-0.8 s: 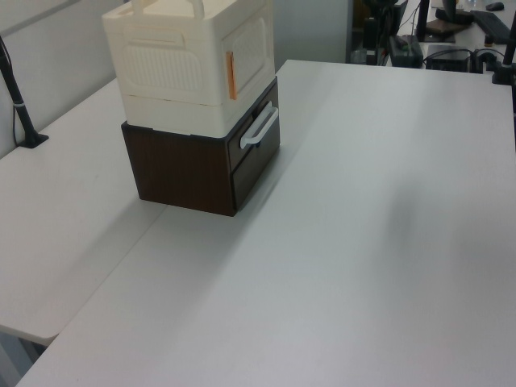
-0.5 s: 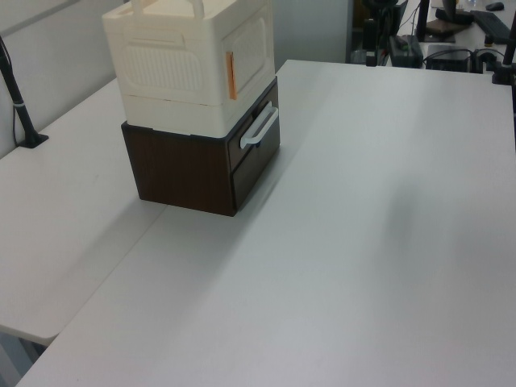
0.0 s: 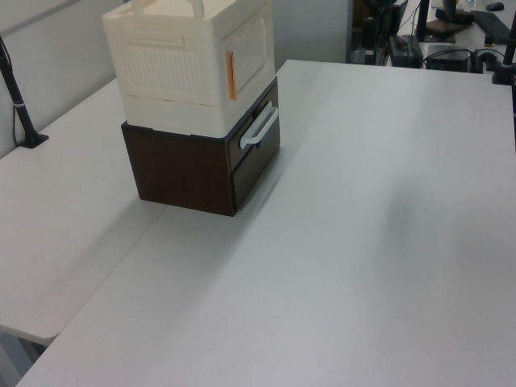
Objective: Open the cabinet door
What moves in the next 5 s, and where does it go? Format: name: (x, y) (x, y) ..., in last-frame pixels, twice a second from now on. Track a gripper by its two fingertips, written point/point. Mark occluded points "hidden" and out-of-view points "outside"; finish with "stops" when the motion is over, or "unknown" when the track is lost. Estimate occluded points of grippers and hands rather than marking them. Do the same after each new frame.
cream cabinet door with orange handle: (248, 55) (248, 55) (248, 55) (248, 55) (248, 55) (248, 55) (248, 55) (249, 55) (255, 56) (275, 56) (289, 54)
gripper: (379, 47)/(369, 64) (338, 48)/(330, 65) (287, 49)/(277, 66) (252, 55)/(238, 69) (238, 47)/(226, 62) (233, 51)/(225, 62) (233, 60)/(225, 71) (235, 69)/(233, 73) (248, 71)/(246, 74) (308, 55)/(296, 72) (330, 11)/(318, 29)

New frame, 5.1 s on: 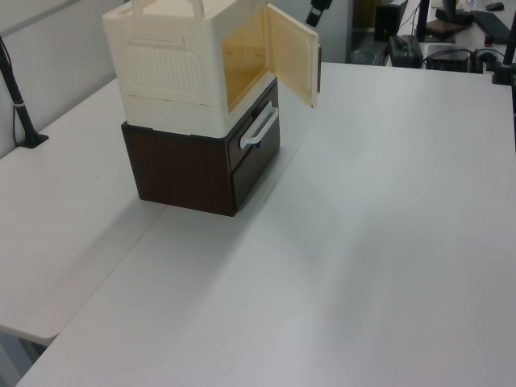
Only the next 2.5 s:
cream cabinet door with orange handle: (293, 54) (299, 52) (314, 43) (320, 32) (321, 35) (321, 36)
gripper: (323, 7)/(311, 24) (300, 33)/(289, 50) (329, 42)/(317, 60) (342, 52)/(330, 71) (361, 61)/(350, 81) (370, 59)/(359, 77)

